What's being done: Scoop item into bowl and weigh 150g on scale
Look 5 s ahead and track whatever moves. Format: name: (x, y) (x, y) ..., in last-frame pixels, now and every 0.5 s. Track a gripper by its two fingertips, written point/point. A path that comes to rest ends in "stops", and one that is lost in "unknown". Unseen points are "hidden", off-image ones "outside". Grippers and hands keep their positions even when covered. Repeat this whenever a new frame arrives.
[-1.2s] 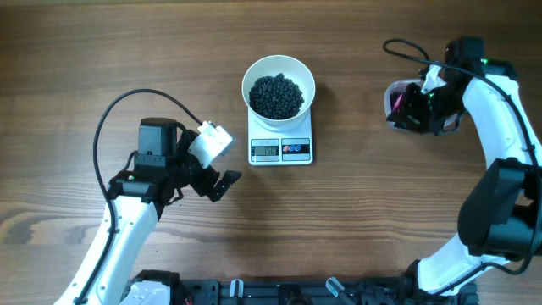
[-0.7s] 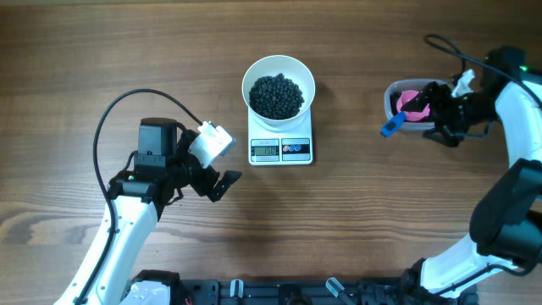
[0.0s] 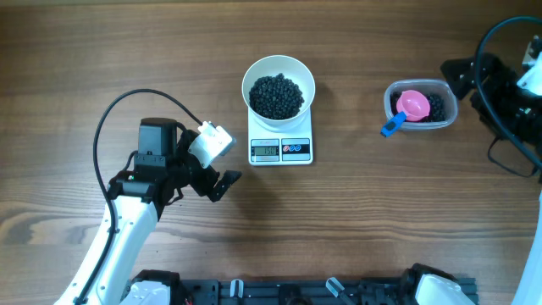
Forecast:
left gripper: (216, 140)/(240, 174) (216, 140)/(240, 174) (216, 140)/(240, 174) (216, 140)/(240, 174) (216, 140)/(240, 174) (216, 140)/(240, 174) (216, 142)/(240, 177) (170, 134)/(216, 156) (153, 149)/(200, 157) (140, 164)/(186, 160) (140, 164)/(186, 160)
right gripper: (473, 100)/(443, 66) (462, 100)/(481, 79) (437, 109)/(497, 107) (406, 137)/(459, 134) (394, 151)/(444, 148) (391, 155)/(440, 152) stops

